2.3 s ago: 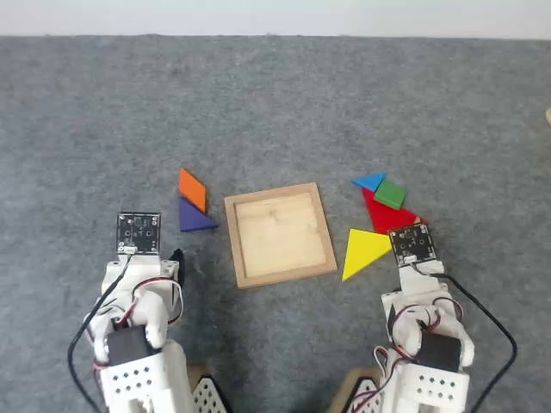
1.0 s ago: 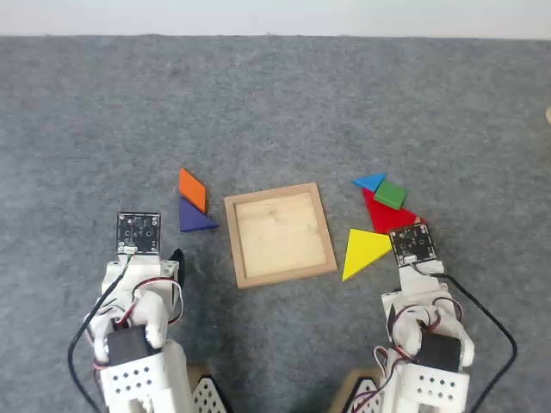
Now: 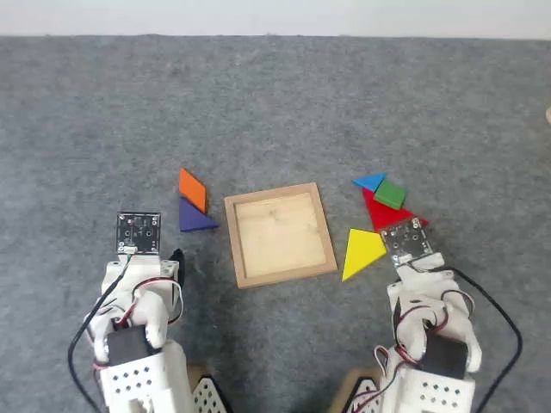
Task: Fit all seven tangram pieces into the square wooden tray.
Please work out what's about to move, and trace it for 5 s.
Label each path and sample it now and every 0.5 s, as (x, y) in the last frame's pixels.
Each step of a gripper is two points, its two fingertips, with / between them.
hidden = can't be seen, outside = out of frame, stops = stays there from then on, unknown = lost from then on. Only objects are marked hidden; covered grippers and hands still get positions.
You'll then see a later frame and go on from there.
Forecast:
large yellow triangle: (365, 249) (365, 249) (365, 249) (365, 249) (365, 249) (365, 249) (371, 250) hidden hidden (409, 227) (409, 225)
large red triangle: (388, 214) (388, 214) (388, 214) (388, 214) (388, 214) hidden hidden hidden (393, 187) stops
small blue triangle: (371, 182) (371, 182) (371, 182) (371, 182) (371, 182) (371, 182) (372, 180) (373, 173) (374, 168) stops
green square: (390, 194) hidden hidden hidden (390, 194) hidden hidden hidden (396, 165) (396, 165) hidden
right gripper: (401, 268)/(411, 266) (381, 252)/(393, 251) (364, 239)/(378, 240) (359, 238)/(377, 246) (359, 235)/(377, 251) (356, 231)/(376, 248) (364, 233)/(385, 249) (384, 229)/(406, 242) (398, 216)/(421, 226) (397, 202)/(421, 212) (393, 202)/(416, 219)

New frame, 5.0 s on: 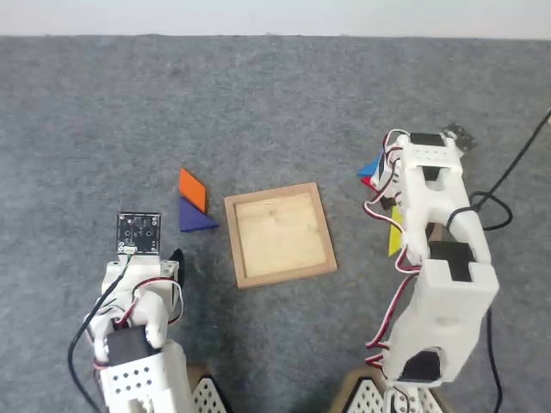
large yellow triangle: (409, 225) (406, 224) (391, 222) (372, 221) (371, 225) (297, 217) (267, 226) (276, 222) (285, 218) (291, 215) (291, 215)
large red triangle: (393, 187) (393, 187) (391, 177) (391, 172) stops
small blue triangle: (374, 168) (374, 168) (372, 156) (370, 149) stops
right gripper: (393, 202)/(416, 219) (392, 202)/(414, 219) (388, 199)/(406, 211) (376, 197)/(389, 203) (375, 199)/(385, 202) (289, 203)/(300, 201) (257, 215)/(269, 212) (266, 213)/(278, 205) (275, 210)/(288, 198) (294, 208)/(306, 193) (319, 210)/(329, 195)

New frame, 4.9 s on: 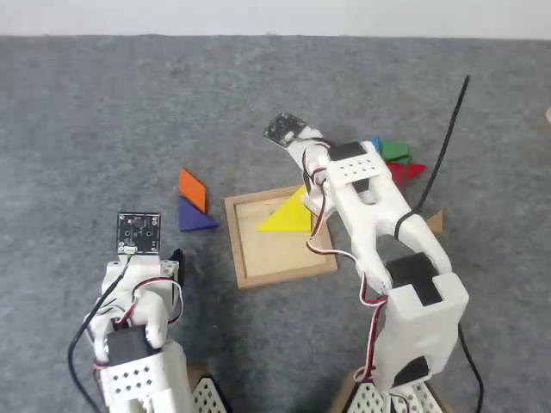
large yellow triangle: (291, 215) (274, 217) (258, 222) (255, 224) (255, 224) (260, 215) (261, 211) stops
square wooden tray: (280, 235) (273, 236) (262, 237) (257, 237) (257, 237) (261, 235) stops
right gripper: (320, 206)/(331, 191) (298, 223)/(309, 209) (280, 233)/(290, 220) (270, 225)/(281, 214) (256, 240)/(266, 230) (260, 224)/(269, 215) (257, 212)/(266, 204) (251, 205)/(260, 197) (295, 186)/(305, 180) (340, 167)/(351, 163) (384, 148)/(396, 146)

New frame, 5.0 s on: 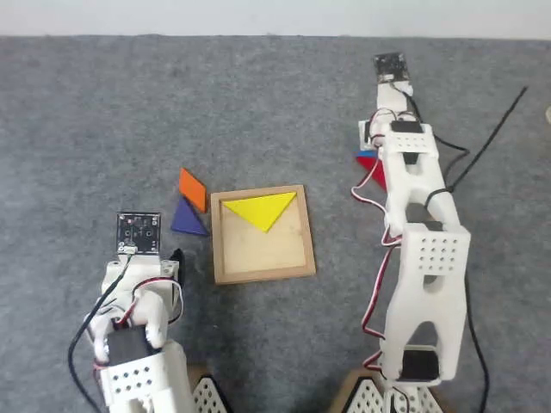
large red triangle: (391, 172) (393, 203) (391, 217) (390, 217) (390, 218) (390, 218) (390, 219) (391, 219) (393, 227) (396, 240) (399, 252)
small blue triangle: (370, 149) (363, 183) (353, 190) stops
green square: hidden (393, 184) hidden hidden hidden (378, 207) (381, 200) (384, 194) (386, 191) stops
right gripper: (384, 148)/(396, 146) (381, 172)/(393, 170) (375, 196)/(388, 191) (378, 211)/(390, 204) (375, 211)/(389, 203) (373, 197)/(387, 190) (381, 200)/(396, 193) (389, 204)/(405, 195) (395, 216)/(407, 205) (400, 235)/(406, 219) (405, 255)/(405, 234)

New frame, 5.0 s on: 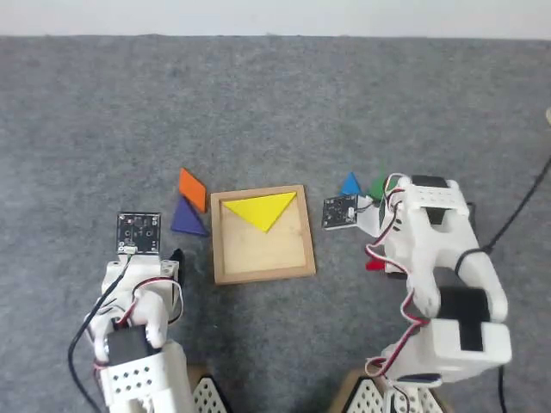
large yellow triangle: (262, 209) (262, 209) (262, 209) (262, 209) (262, 209) (262, 209) (262, 209) (255, 211) (243, 212) (232, 213) (232, 213)
large red triangle: (399, 252) (394, 234) (359, 218) (286, 216) (243, 226) (258, 242) (266, 251) (261, 254) (249, 255) (238, 256) (238, 256)
square wooden tray: (262, 234) (262, 234) (262, 234) (262, 234) (262, 234) (262, 234) (262, 234) (255, 235) (243, 237) (232, 238) (232, 238)
purple triangle: (188, 219) (188, 219) (188, 219) (188, 219) (188, 219) (188, 219) (188, 219) (185, 220) (178, 222) (169, 224) (169, 224)
orange parallelogram: (192, 189) (192, 189) (192, 189) (192, 189) (192, 189) (192, 189) (192, 189) (190, 189) (186, 186) (181, 181) (181, 181)
right gripper: (405, 255)/(405, 234) (394, 233)/(397, 220) (351, 213)/(359, 205) (278, 205)/(288, 201) (238, 206)/(249, 206) (246, 206)/(264, 206) (270, 215)/(287, 219) (275, 228)/(288, 235) (281, 227)/(294, 231) (300, 219)/(317, 217) (319, 240)/(335, 236)

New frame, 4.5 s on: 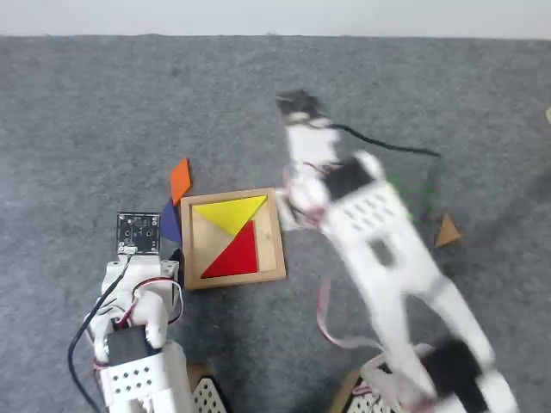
large yellow triangle: (232, 213) (232, 213) (232, 213) (232, 213) (232, 213) (232, 213) (232, 213) (232, 213) (228, 213) (220, 215) (212, 216)
large red triangle: (238, 256) (238, 256) (238, 256) (238, 256) (238, 256) (238, 256) (239, 256) (246, 255) (245, 256) (232, 258) (219, 260)
square wooden tray: (232, 238) (232, 238) (232, 238) (232, 238) (232, 238) (232, 238) (232, 238) (232, 238) (229, 239) (223, 241) (216, 243)
purple triangle: (169, 224) (169, 224) (169, 224) (169, 224) (169, 224) (169, 224) (169, 224) (169, 224) (166, 225) (161, 227) (155, 229)
left gripper: (165, 260)/(178, 250) (171, 263)/(187, 255) (177, 265)/(195, 259) outside outside (36, 282)/(52, 284) outside outside outside outside outside
right gripper: (300, 219)/(317, 217) (319, 240)/(335, 236) (337, 261)/(353, 255) (318, 255)/(333, 247) (295, 246)/(310, 236) (290, 251)/(304, 241) (266, 266)/(279, 257) (248, 269)/(264, 265) (233, 271)/(250, 268) (221, 270)/(238, 265) (209, 268)/(226, 262)

